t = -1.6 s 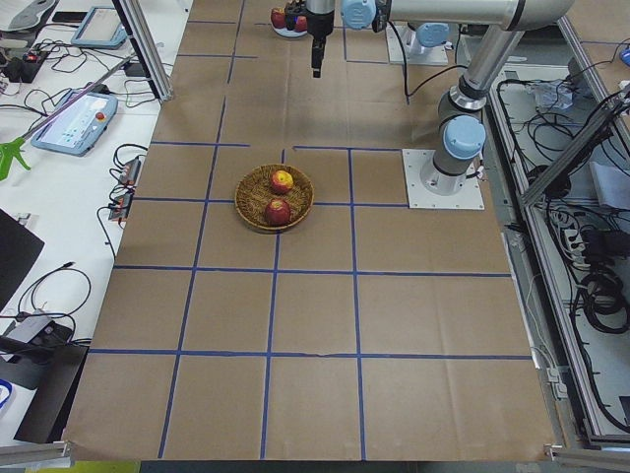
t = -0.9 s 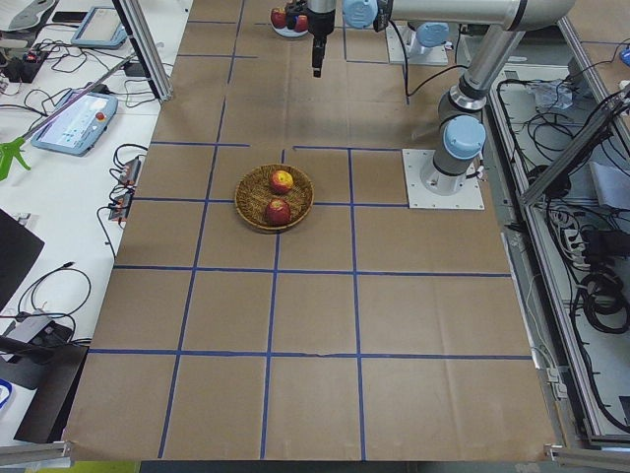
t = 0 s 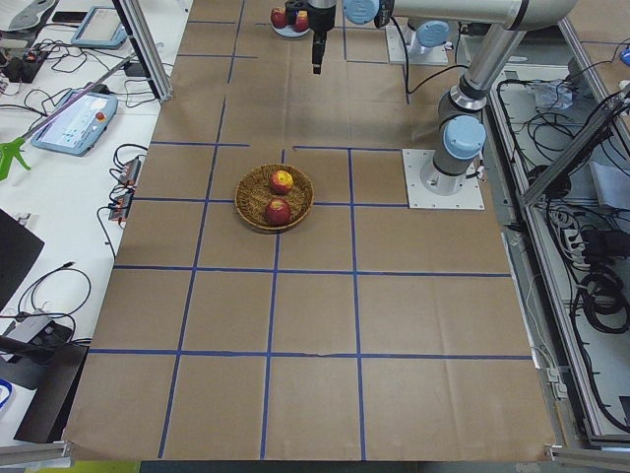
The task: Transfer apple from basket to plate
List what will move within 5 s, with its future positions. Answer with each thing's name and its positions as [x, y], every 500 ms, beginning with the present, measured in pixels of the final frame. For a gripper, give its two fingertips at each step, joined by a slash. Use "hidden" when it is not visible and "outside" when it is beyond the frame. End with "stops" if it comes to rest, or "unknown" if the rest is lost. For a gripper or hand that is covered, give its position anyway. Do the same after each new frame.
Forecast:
red and yellow apple: [282, 181] [282, 181] [282, 181] [282, 181] [282, 181] [282, 181] [282, 181] [282, 180] [280, 172] [270, 126] [267, 98]
robot's left gripper: [317, 73]/[320, 57] [315, 67]/[318, 50] [319, 67]/[321, 50] [304, 98]/[311, 80] [280, 158]/[288, 140] [273, 179]/[282, 160] [273, 189]/[282, 170] [275, 192]/[283, 173] [271, 186]/[276, 174] [253, 144]/[257, 133] [261, 100]/[264, 92]

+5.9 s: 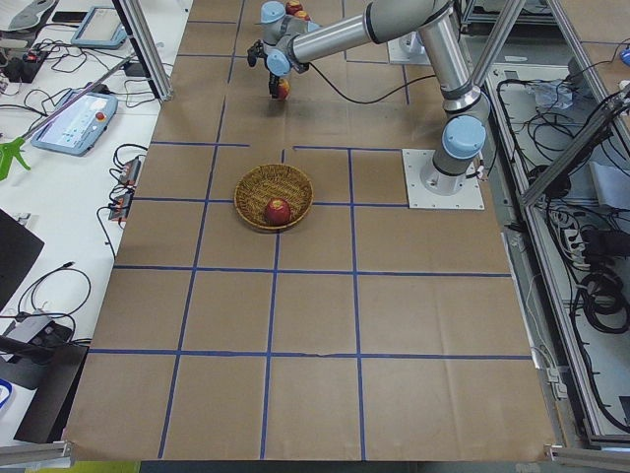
robot's left gripper: [276, 98]/[277, 90] [277, 99]/[278, 89] [272, 86]/[275, 71] [288, 68]/[292, 51] [313, 59]/[318, 41] [319, 67]/[325, 48] [322, 67]/[327, 49] [319, 69]/[322, 50] stops
robot's right gripper: outside outside outside outside outside outside [302, 13]/outside [292, 50]/[295, 36] [288, 85]/[291, 70] [283, 97]/[286, 82] [280, 102]/[282, 86]

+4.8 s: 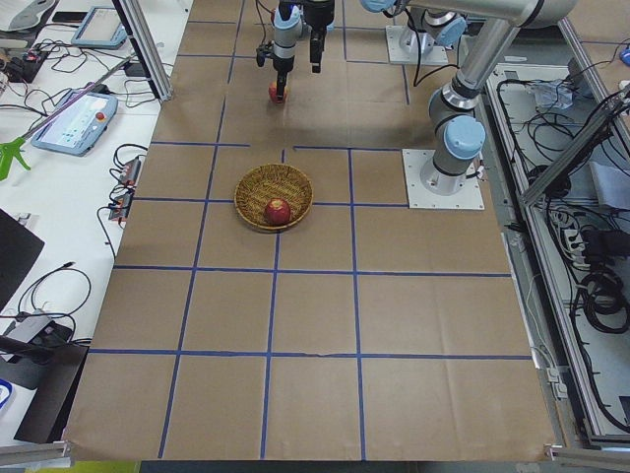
robot's right gripper: [282, 99]/[285, 84] [278, 103]/[281, 88] [275, 99]/[277, 89] [271, 69]/[273, 60] [278, 16]/[279, 7] outside outside [297, 3]/outside [297, 8]/[295, 2] [297, 8]/outside [294, 2]/outside

